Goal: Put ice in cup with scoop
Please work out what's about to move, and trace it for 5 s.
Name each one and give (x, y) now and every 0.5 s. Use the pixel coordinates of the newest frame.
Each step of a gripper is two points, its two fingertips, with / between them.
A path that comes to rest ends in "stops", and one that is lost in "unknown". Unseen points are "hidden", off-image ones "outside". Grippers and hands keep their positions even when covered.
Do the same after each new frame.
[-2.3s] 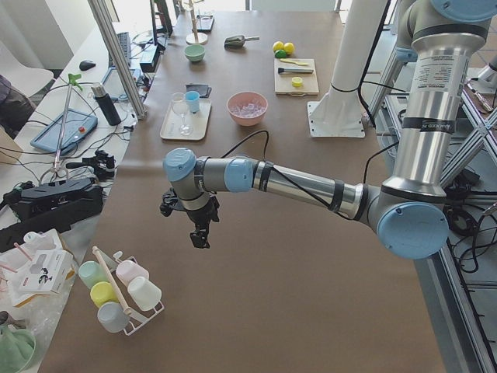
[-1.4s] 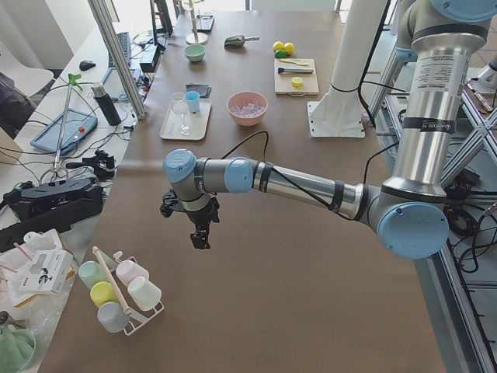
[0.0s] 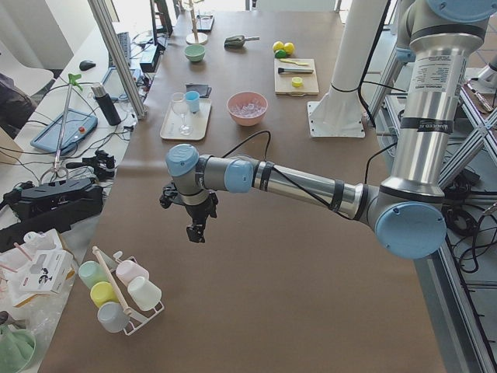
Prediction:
robot's left gripper: (203, 242)/(214, 220) (203, 217)/(219, 199) (212, 187)/(231, 177) (225, 167)/(243, 159) (235, 149)/(253, 146) (243, 139)/(261, 137) (249, 134)/(266, 135) (248, 133)/(265, 134) (243, 131)/(261, 131) (240, 130)/(257, 130) (239, 130)/(257, 130)
robot's right gripper: (255, 8)/(256, 2) (255, 20)/(257, 14) (254, 32)/(256, 26) (253, 37)/(255, 31) (252, 42)/(254, 36) (252, 45)/(254, 39) (253, 46)/(254, 41) (255, 45)/(256, 41) (256, 45)/(256, 43) (257, 43)/(257, 41) (257, 38)/(256, 36)

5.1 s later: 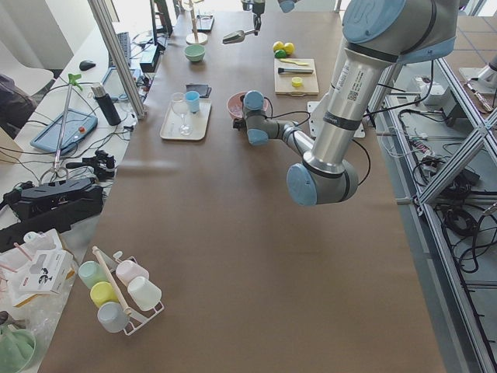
metal scoop: (237, 37) (237, 39) (236, 41) (237, 46) (238, 60) (239, 73) (239, 82) (243, 85) (248, 87) (251, 88) (253, 85)
robot's right gripper: (256, 37)/(256, 35) (252, 33)/(250, 32) (249, 27)/(246, 26) (252, 37)/(249, 36) (250, 40)/(246, 40) (244, 46)/(240, 46) (242, 55)/(238, 55) (246, 59)/(242, 59) (252, 64)/(248, 65) (253, 65)/(249, 65) (254, 57)/(250, 58)

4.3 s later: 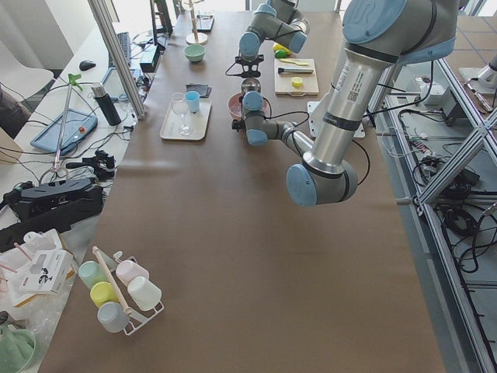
metal scoop: (251, 89) (253, 86) (252, 87) (249, 89) (246, 93) (245, 94) (244, 94) (244, 95) stops
robot's right gripper: (253, 64)/(249, 65) (254, 60)/(250, 61) (254, 56)/(250, 57) (252, 60)/(248, 61) (250, 65)/(246, 65) (248, 69)/(244, 69) (249, 70)/(245, 70) (248, 72)/(244, 72) (247, 76)/(243, 76) (248, 78)/(244, 78) (249, 80)/(245, 79)

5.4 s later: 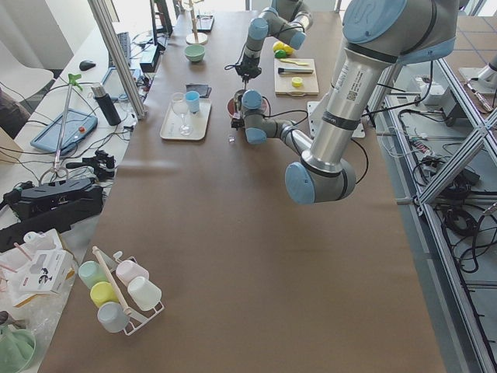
metal scoop: (242, 99) (242, 99) (241, 97) (240, 96) (237, 92) (229, 81) (221, 73) (213, 72) (204, 71) (200, 73) (200, 75)
robot's left gripper: (237, 129)/(255, 129) (237, 129)/(254, 129) (236, 128)/(253, 128) (236, 128)/(253, 128) (236, 128)/(253, 128) (236, 128)/(253, 128) (234, 129)/(251, 129) (234, 130)/(251, 129) (235, 126)/(253, 125) (232, 133)/(251, 130) (225, 138)/(244, 133)
robot's right gripper: (248, 83)/(244, 83) (246, 84)/(243, 84) (246, 87)/(242, 86) (247, 88)/(243, 87) (246, 83)/(243, 82) (242, 75)/(239, 74) (237, 62)/(234, 61) (229, 61)/(226, 60) (223, 62)/(221, 60) (220, 62)/(217, 61) (219, 60)/(215, 59)

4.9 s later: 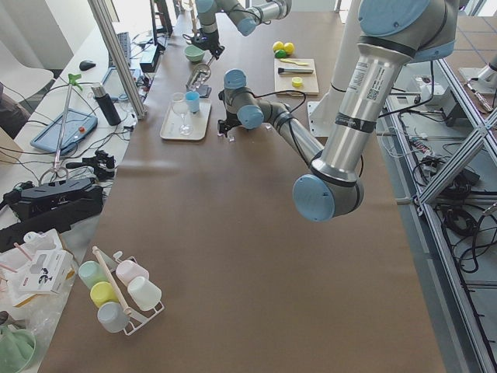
metal scoop: (200, 75) (199, 75) (199, 75) (202, 67) (207, 53) (213, 39) (220, 32) (227, 31) (232, 35) (234, 39) (235, 42)
robot's left gripper: (228, 136)/(247, 131) (222, 154)/(240, 146) (209, 188)/(225, 174) (193, 244)/(204, 221) (196, 271)/(204, 244) (195, 285)/(201, 256) (199, 290)/(205, 261) stops
robot's right gripper: (219, 61)/(216, 59) (217, 59)/(214, 58) (216, 58)/(213, 56) (216, 55)/(212, 54) (220, 49)/(216, 47) (234, 34)/(232, 32) (247, 31)/(246, 29) (250, 35)/(251, 33) (253, 41)/(253, 39) (255, 44)/(255, 43) (255, 46)/(256, 44)

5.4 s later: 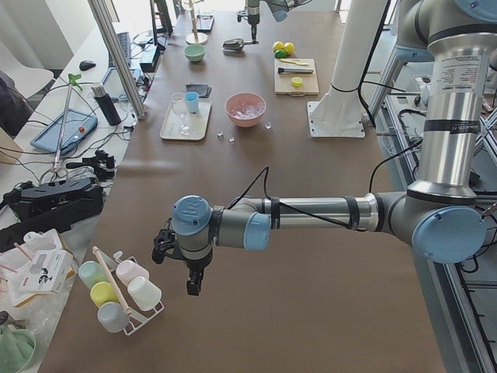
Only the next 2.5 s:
robot's right gripper: (255, 46)/(255, 44) (256, 44)/(256, 38) (254, 22)/(254, 16) (258, 6)/(256, 1) (261, 5)/(260, 0) (262, 6)/(261, 0)

